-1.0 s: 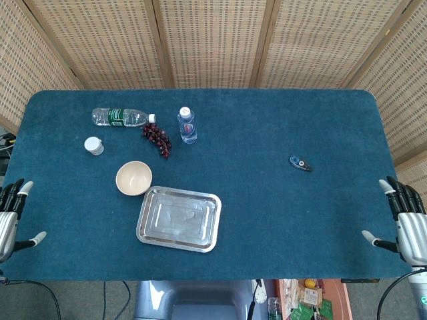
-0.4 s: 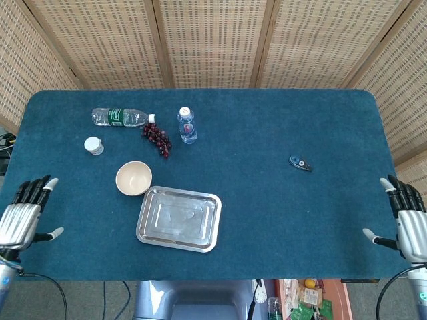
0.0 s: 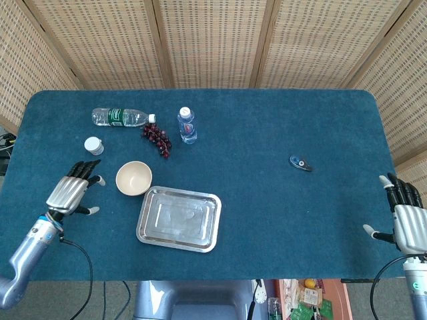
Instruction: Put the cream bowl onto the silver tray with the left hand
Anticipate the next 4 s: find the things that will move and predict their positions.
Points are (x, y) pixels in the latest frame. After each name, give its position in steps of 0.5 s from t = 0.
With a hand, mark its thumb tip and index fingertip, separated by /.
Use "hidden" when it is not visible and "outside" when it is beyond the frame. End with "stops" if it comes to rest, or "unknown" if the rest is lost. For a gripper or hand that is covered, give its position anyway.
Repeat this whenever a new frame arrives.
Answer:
cream bowl: (133, 178) (133, 178) (133, 178) (129, 171) (158, 203) (169, 219) stops
left robot hand: (98, 209)/(104, 184) (115, 201)/(120, 183) (121, 194)/(123, 181) (121, 189)/(123, 177) (139, 219)/(151, 207) (151, 233)/(164, 223) (147, 235)/(175, 199) (97, 218)/(100, 171) (59, 215)/(47, 166)

